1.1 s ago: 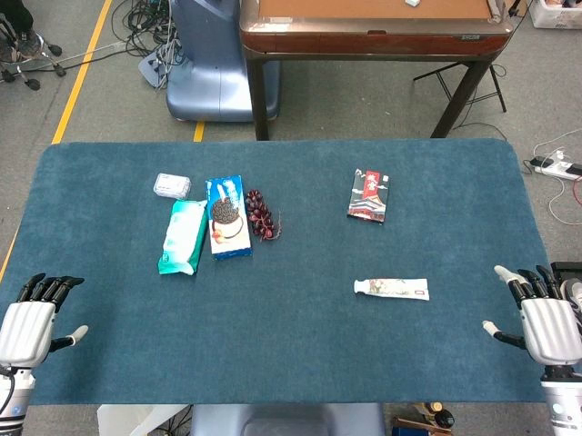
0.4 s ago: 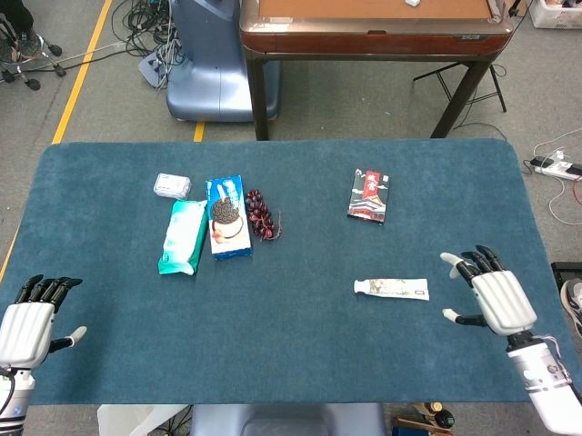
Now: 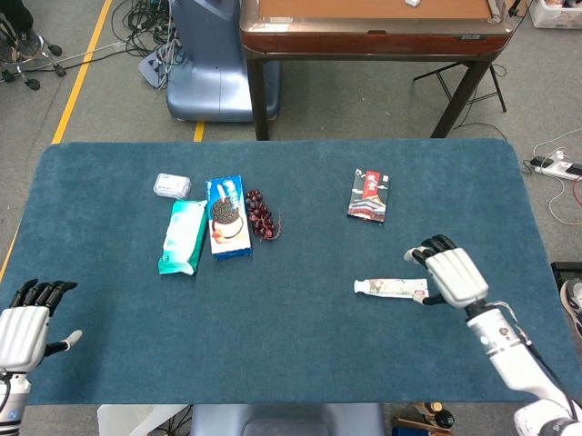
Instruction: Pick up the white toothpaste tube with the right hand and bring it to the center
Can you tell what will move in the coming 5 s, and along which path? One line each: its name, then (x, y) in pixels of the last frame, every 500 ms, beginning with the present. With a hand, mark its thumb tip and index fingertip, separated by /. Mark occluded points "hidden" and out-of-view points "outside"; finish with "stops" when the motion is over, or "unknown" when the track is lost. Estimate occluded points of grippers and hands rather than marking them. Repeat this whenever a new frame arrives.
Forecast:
white toothpaste tube: (392, 289) (392, 289) (392, 289) (392, 289) (392, 289) (393, 288) (393, 292) (386, 289) (361, 295) (336, 309) (312, 307)
left robot hand: (80, 332)/(77, 284) (77, 335)/(74, 287) (78, 337)/(75, 289) (78, 338)/(75, 290) (76, 339)/(73, 291) (75, 338)/(72, 290) (81, 336)/(78, 288) (102, 325)/(108, 277) (140, 319)/(161, 275) (170, 326)/(205, 286) (188, 332)/(232, 298)
right robot hand: (415, 296)/(406, 257) (392, 297)/(383, 265) (386, 301)/(378, 272) (382, 301)/(375, 274) (381, 300)/(375, 275) (384, 298)/(379, 276) (383, 300)/(379, 280) (378, 296)/(372, 274) (351, 301)/(342, 280) (326, 317)/(312, 296) (303, 317)/(286, 297)

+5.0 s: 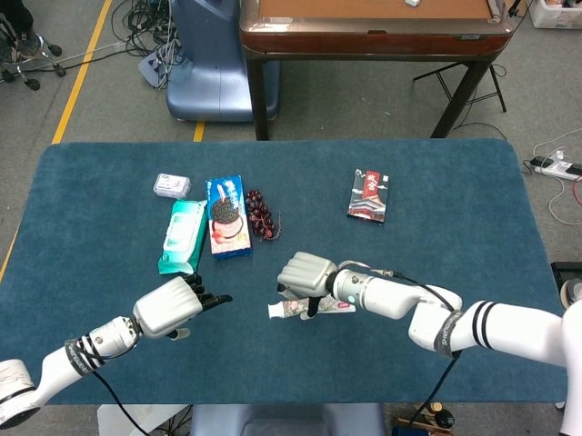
white toothpaste tube: (312, 307) (299, 304) (296, 303) (298, 306) (299, 311) (301, 314) (303, 316) (304, 318) (307, 312) (311, 296) (307, 287)
left robot hand: (188, 332)/(232, 298) (203, 329)/(249, 300) (208, 332)/(255, 307) (212, 336)/(258, 313) (213, 339)/(259, 318) (213, 342)/(260, 321) (214, 343)/(260, 323) (215, 344)/(258, 324) (212, 342)/(258, 321) (195, 332)/(241, 306) (194, 333)/(238, 304)
right robot hand: (303, 317)/(286, 297) (290, 314)/(275, 295) (287, 313)/(271, 295) (289, 316)/(272, 298) (290, 321)/(273, 302) (292, 326)/(274, 306) (292, 328)/(275, 309) (292, 329)/(276, 310) (298, 323)/(284, 303) (307, 306)/(296, 288) (308, 296)/(296, 278)

